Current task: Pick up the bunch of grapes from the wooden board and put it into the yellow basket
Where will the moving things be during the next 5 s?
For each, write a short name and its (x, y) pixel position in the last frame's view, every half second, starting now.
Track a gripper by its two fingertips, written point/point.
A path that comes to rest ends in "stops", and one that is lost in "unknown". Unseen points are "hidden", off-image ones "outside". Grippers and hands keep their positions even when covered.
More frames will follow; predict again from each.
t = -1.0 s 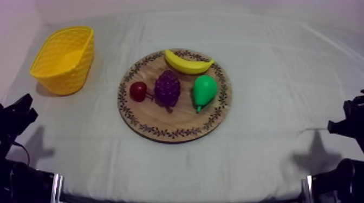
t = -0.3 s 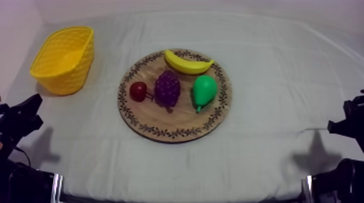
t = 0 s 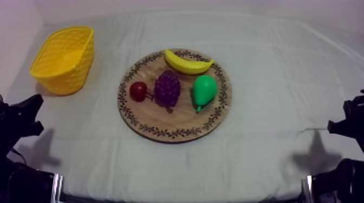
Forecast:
purple grape bunch: (167, 90) (167, 90) (167, 90) (167, 90) (167, 90) (167, 90) (167, 90) (167, 90) (167, 90) (168, 91) (171, 75)
robot's left gripper: (41, 102)/(41, 102) (39, 101)/(39, 101) (46, 67)/(46, 67) (94, 54)/(94, 54) (157, 53)/(157, 53) (151, 53)/(179, 56) (146, 50)/(191, 55) (143, 71)/(181, 76) (147, 85)/(182, 91) (154, 91)/(179, 97) (158, 80)/(183, 86)

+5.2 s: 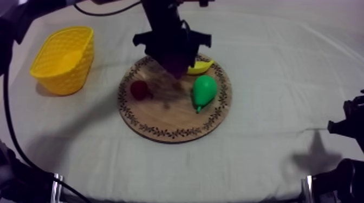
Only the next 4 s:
purple grape bunch: (175, 61) (130, 35) (87, 24) (55, 35) (61, 53) (66, 72) stops
robot's left gripper: (160, 61)/(187, 66) (130, 33)/(156, 35) (70, 31)/(93, 29) (48, 42)/(69, 38) (51, 56)/(75, 51) (47, 51)/(76, 45) (48, 47)/(60, 45) (40, 66)/(40, 66) (36, 101)/(36, 101)

